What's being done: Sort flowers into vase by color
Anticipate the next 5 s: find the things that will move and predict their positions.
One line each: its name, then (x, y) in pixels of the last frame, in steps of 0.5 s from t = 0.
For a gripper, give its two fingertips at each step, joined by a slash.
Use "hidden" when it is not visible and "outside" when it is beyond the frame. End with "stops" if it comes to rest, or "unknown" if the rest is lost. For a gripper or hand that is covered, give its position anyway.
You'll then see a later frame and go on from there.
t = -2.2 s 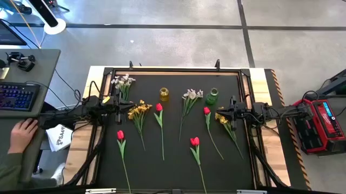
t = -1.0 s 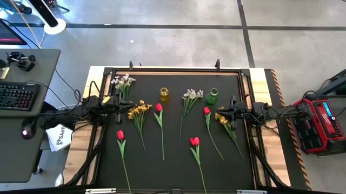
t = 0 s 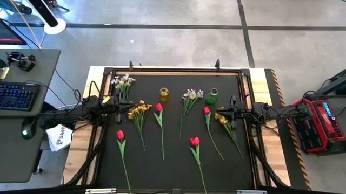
yellow flower bunch: (228, 128) (228, 128) (228, 128) (228, 128) (228, 128) (228, 128) (228, 128) (225, 126) (218, 116) (217, 99) (228, 79)
right gripper: (216, 111)/(216, 113) (216, 111)/(216, 113) (219, 107)/(219, 108) (220, 103)/(221, 105) (217, 114)/(216, 118) (224, 127)/(217, 136) (232, 131)/(225, 139) (228, 133)/(226, 134) (222, 125)/(220, 127) (217, 111)/(215, 113) (215, 98)/(214, 100)

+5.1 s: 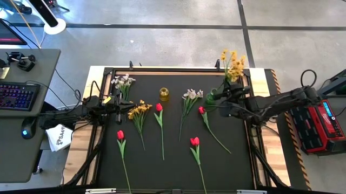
yellow flower bunch: (230, 75) (220, 74) (217, 77) (215, 80) (215, 85) (216, 86) (215, 84) (213, 81) stops
right gripper: (214, 95)/(214, 98) (207, 95)/(207, 98) (208, 95)/(207, 97) (209, 94)/(208, 97) (212, 92)/(211, 98) (215, 89)/(214, 99) (215, 83)/(211, 91) (212, 75)/(206, 82) (209, 89)/(205, 99) (205, 111)/(201, 121) (209, 122)/(203, 131)

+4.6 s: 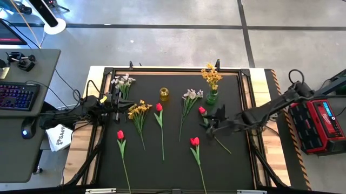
red tulip with curved stem: (211, 128) (211, 128) (211, 129) (202, 130) (194, 132) (185, 133) (183, 134) stops
left gripper: (135, 103)/(135, 105) (134, 103)/(134, 105) (134, 103)/(134, 105) (134, 104)/(134, 106) (134, 105)/(134, 107) (135, 107)/(135, 108) (135, 109)/(135, 111) (136, 111)/(136, 112) stops
right gripper: (204, 115)/(200, 125) (210, 123)/(203, 133) (209, 128)/(207, 130) (203, 128)/(201, 130) (198, 127)/(196, 130) (192, 127)/(191, 129) (189, 126)/(187, 132) (196, 146)/(189, 153) (198, 158)/(195, 160) (198, 158)/(195, 159) (196, 156)/(194, 157)

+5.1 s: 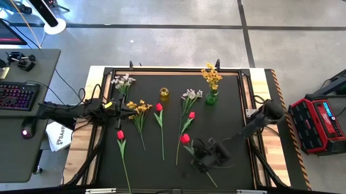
red tulip: (197, 157) (173, 138) (161, 127) (157, 120) (158, 119) (158, 118) (159, 108) (159, 79) (163, 72) (163, 68) (168, 71)
left gripper: (137, 112)/(137, 113) (140, 115)/(140, 117) (147, 116)/(146, 122) (157, 115)/(155, 127) (158, 117)/(157, 125) (159, 119)/(158, 122) (158, 108)/(158, 110) (160, 80)/(160, 82) (164, 74)/(164, 76) (164, 72)/(164, 74) (158, 69)/(160, 77)
right gripper: (196, 155)/(194, 157) (173, 136)/(172, 138) (161, 125)/(161, 127) (157, 119)/(157, 120) (160, 117)/(159, 121) (163, 115)/(161, 123) (172, 115)/(168, 127) (181, 124)/(176, 133) (184, 129)/(178, 137) stops

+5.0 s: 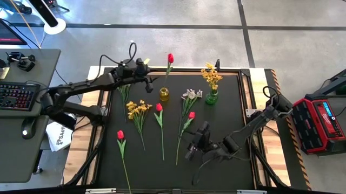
red tulip with curved stem: (183, 135) (183, 135) (183, 135) (183, 135) (181, 134) (181, 134) (188, 136) (204, 132) stops
white flower bunch: (188, 108) (188, 108) (188, 108) (188, 108) (188, 109) (189, 109) (185, 105) (176, 101) (180, 110) (177, 114) (164, 122)
left gripper: (158, 69)/(160, 77) (154, 84)/(155, 92) (150, 99)/(150, 106) (147, 110)/(146, 118) (147, 110)/(146, 117) (146, 109)/(146, 116) (146, 109)/(146, 116) (146, 110)/(146, 117) (147, 112)/(146, 120) (150, 115)/(149, 125) (154, 122)/(151, 133)
right gripper: (184, 130)/(178, 138) (186, 128)/(180, 137) (188, 127)/(183, 136) (189, 124)/(184, 134) (187, 120)/(182, 126) (184, 117)/(181, 119) (183, 115)/(181, 116) (182, 113)/(180, 115) (186, 124)/(184, 125) (183, 128)/(181, 130) (169, 130)/(168, 131)

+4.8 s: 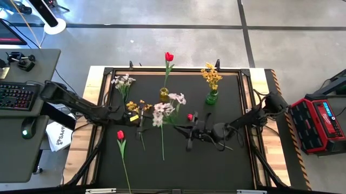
white flower bunch: (170, 113) (156, 135) (153, 134) (153, 134) (162, 135) (169, 133) (171, 129) (201, 112) (220, 95) (226, 85) (224, 83)
left gripper: (155, 119)/(152, 129) (153, 126)/(148, 138) (153, 128)/(148, 139) (155, 130)/(151, 137) (161, 132)/(160, 135) (165, 133)/(164, 135) (167, 123)/(164, 135) (164, 117)/(162, 127) stops
right gripper: (174, 126)/(173, 127) (162, 136)/(161, 138) (160, 135)/(159, 136) (159, 131)/(158, 138) (163, 128)/(163, 140) (167, 129)/(168, 139) (170, 135)/(170, 137) (199, 123)/(198, 125) (211, 108)/(210, 109) (211, 97)/(210, 99) (209, 95)/(208, 97)

